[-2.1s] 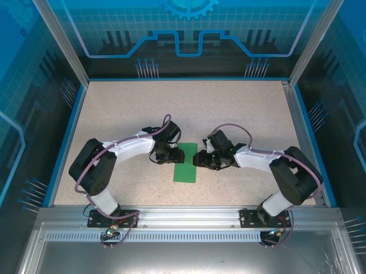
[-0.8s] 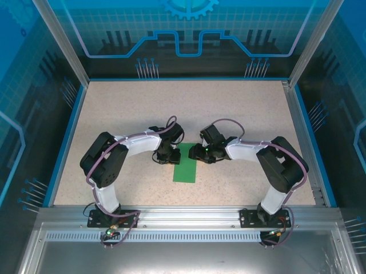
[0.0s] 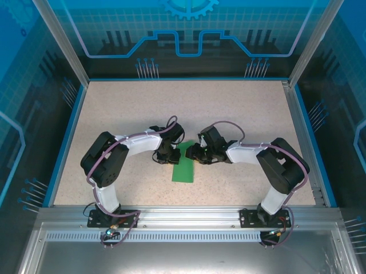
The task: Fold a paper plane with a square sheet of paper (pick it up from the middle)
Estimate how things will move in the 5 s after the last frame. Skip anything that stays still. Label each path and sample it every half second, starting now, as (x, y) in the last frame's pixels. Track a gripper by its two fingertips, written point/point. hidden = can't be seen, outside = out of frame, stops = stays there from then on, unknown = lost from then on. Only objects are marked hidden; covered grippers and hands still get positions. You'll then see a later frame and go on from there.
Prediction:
green paper sheet: (184, 162) (184, 159) (183, 154) (181, 146) (180, 143) stops
robot's left gripper: (172, 164)/(175, 164) (172, 164)/(176, 164) (166, 154)/(176, 152) (167, 154)/(177, 148) (169, 154)/(177, 147) (167, 156)/(176, 150) (167, 156)/(176, 149) (166, 158)/(175, 151) (168, 157)/(177, 151) (170, 155)/(177, 149) (173, 151)/(180, 144)
robot's right gripper: (186, 156)/(192, 158) (189, 159)/(190, 159) (190, 153)/(190, 153) (187, 144)/(187, 144) stops

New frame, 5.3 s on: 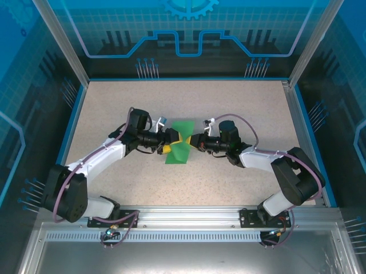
green paper sheet: (180, 142) (179, 143) (180, 142) (181, 141) (183, 146) (188, 155) (191, 156) (193, 156) stops
robot's left gripper: (175, 147)/(182, 140) (174, 142)/(181, 136) (172, 149)/(177, 145) (171, 153)/(173, 152) (173, 158)/(173, 158) (179, 168)/(179, 168) (183, 168)/(184, 167) (185, 168)/(185, 167) (187, 165)/(188, 164) (185, 165)/(186, 164) (180, 167)/(184, 166)
robot's right gripper: (187, 141)/(187, 141) (186, 142)/(186, 142) (187, 141)/(187, 141) (188, 139)/(188, 139) (189, 144)/(189, 144) (190, 151)/(194, 153) (198, 155)/(205, 156) (197, 164)/(204, 161) (193, 171)/(200, 167) (197, 171)/(200, 169) (195, 170)/(197, 169)

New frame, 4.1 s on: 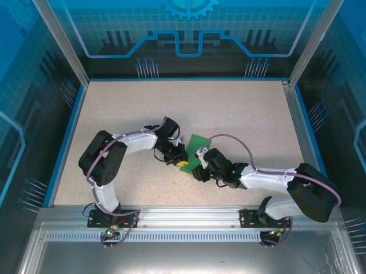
robot's left gripper: (186, 165)/(188, 164) (184, 165)/(186, 165) (179, 167)/(182, 165) (178, 164)/(179, 164) (180, 163)/(180, 163) (185, 161)/(185, 161) (189, 161)/(189, 161) (194, 160)/(194, 160) (196, 159)/(197, 159) stops
robot's right gripper: (194, 170)/(199, 167) (196, 171)/(199, 169) (195, 170)/(197, 169) (195, 170)/(196, 169) (196, 165)/(199, 164) (201, 157)/(202, 157) (200, 157)/(201, 157) (200, 157)/(200, 157) (200, 157)/(200, 157) (201, 157)/(201, 157) (202, 152)/(202, 152)

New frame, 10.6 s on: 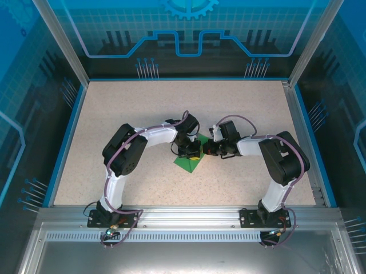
robot's left gripper: (197, 159)/(197, 159) (196, 159)/(199, 158) (195, 158)/(201, 157) (196, 158)/(198, 158) (196, 158)/(199, 157) (193, 156)/(199, 154) (191, 155)/(199, 151) (193, 155)/(202, 149) stops
robot's right gripper: (203, 150)/(203, 150) (203, 151)/(203, 151) (204, 151)/(204, 151) (205, 153)/(205, 153) (204, 158)/(204, 158) (200, 156)/(200, 156) (200, 155)/(200, 155) (197, 162)/(197, 162) (196, 163)/(196, 163) (196, 160)/(196, 160) (194, 158)/(194, 158)

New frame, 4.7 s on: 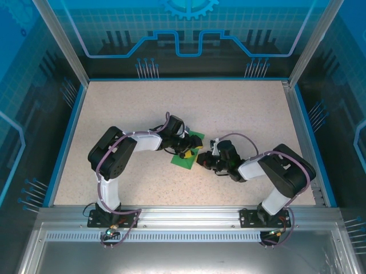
robot's left gripper: (194, 154)/(202, 148) (194, 154)/(202, 148) (193, 154)/(202, 148) (189, 147)/(198, 140) (186, 150)/(192, 147) (185, 155)/(189, 154) (185, 155)/(188, 154) (184, 155)/(187, 154) (184, 155)/(187, 154) (185, 155)/(187, 154) (185, 151)/(188, 150)
robot's right gripper: (196, 159)/(196, 159) (194, 159)/(194, 159) (194, 160)/(194, 160) (194, 160)/(194, 160) (193, 160)/(193, 160) (194, 160)/(194, 160) (194, 161)/(194, 161) (197, 150)/(197, 150) (194, 154)/(194, 154) stops

